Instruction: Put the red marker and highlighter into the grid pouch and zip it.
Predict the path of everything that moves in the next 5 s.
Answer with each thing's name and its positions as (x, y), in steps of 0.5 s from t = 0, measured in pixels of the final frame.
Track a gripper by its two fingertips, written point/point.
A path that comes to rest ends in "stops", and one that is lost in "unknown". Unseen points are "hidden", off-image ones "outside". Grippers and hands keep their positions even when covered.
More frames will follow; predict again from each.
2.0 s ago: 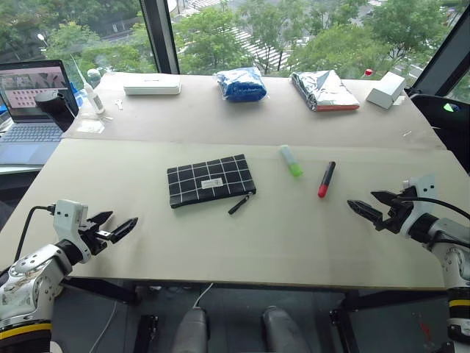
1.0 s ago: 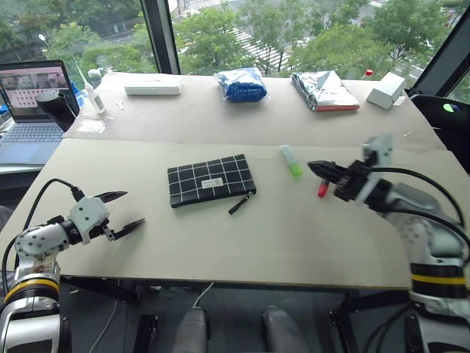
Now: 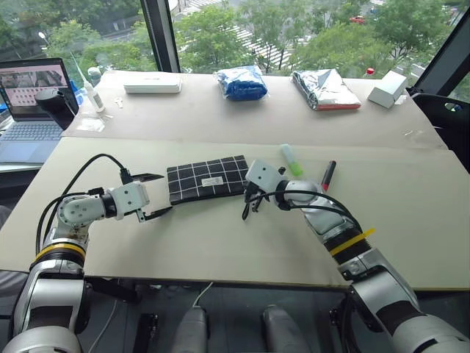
black grid pouch: (210, 179) (211, 179) (211, 178) (212, 177) (213, 175) (209, 171) (203, 160) (206, 157) (212, 160) (216, 161) (217, 158)
left gripper: (164, 176)/(173, 207) (173, 174)/(180, 204) (180, 172)/(186, 202) (185, 175)/(189, 198) (192, 188)/(193, 193) (184, 182)/(185, 185) (181, 180)/(184, 184) (186, 181)/(189, 184) (191, 182)/(195, 185) (195, 183)/(198, 186) (196, 183)/(199, 186)
right gripper: (247, 198)/(246, 186) (248, 198)/(247, 187) (249, 198)/(248, 187) (249, 198)/(250, 188) (250, 197)/(251, 188) (245, 188)/(249, 181) (241, 179)/(253, 168) (236, 172)/(252, 162) (241, 169)/(251, 160) (238, 169)/(243, 164) (213, 182)/(216, 177)

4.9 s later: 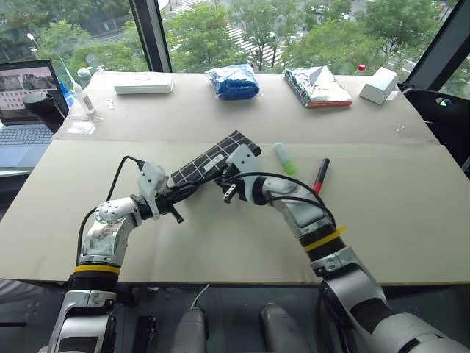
red and black marker: (326, 179) (326, 179) (326, 179) (326, 179) (326, 179) (326, 179) (318, 162) (291, 163) (263, 173) (241, 176) hidden
right gripper: (216, 180)/(220, 175) (199, 191)/(203, 187) (200, 199)/(210, 179) (286, 169)/(304, 157) (311, 171)/(329, 163) (318, 178)/(329, 175) (314, 168)/(322, 166) (293, 168)/(299, 162) (265, 178)/(268, 169) (237, 180)/(240, 173) (219, 185)/(222, 176)

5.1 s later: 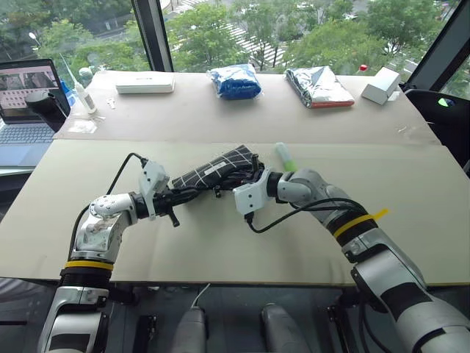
green highlighter: (289, 160) (289, 160) (289, 160) (289, 160) (283, 157) (287, 142) (282, 174) (273, 183) (254, 183) (234, 183) (215, 182)
right gripper: (218, 186)/(221, 177) (218, 179)/(229, 152) (274, 154)/(286, 140) (281, 161)/(295, 154) (283, 165)/(292, 160) (286, 152)/(297, 146) (285, 185)/(293, 173) (277, 193)/(283, 180) (257, 192)/(263, 176) (237, 191)/(243, 167) (217, 190)/(222, 159)

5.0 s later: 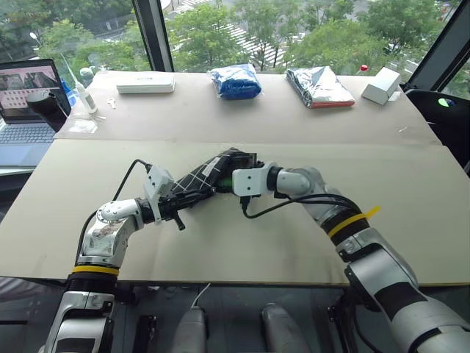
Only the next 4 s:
black grid pouch: (215, 175) (219, 167) (221, 163) (224, 166) (226, 169) (231, 169) (236, 173) (247, 185) (259, 197)
green highlighter: (215, 182) (221, 170) (225, 163) hidden hidden hidden hidden hidden hidden
left gripper: (201, 192)/(203, 196) (198, 180)/(201, 184) (197, 173)/(200, 177) (199, 175)/(202, 179) (201, 177)/(204, 181) (205, 179)/(208, 183) (209, 182)/(212, 186) (220, 190)/(224, 200) (235, 196)/(239, 214)
right gripper: (217, 190)/(222, 159) (240, 199)/(248, 170) (244, 209)/(253, 183) (233, 197)/(239, 180) (221, 185)/(224, 178) (249, 178)/(252, 174) (290, 189)/(296, 182) (317, 209)/(330, 197) (336, 208)/(351, 196)

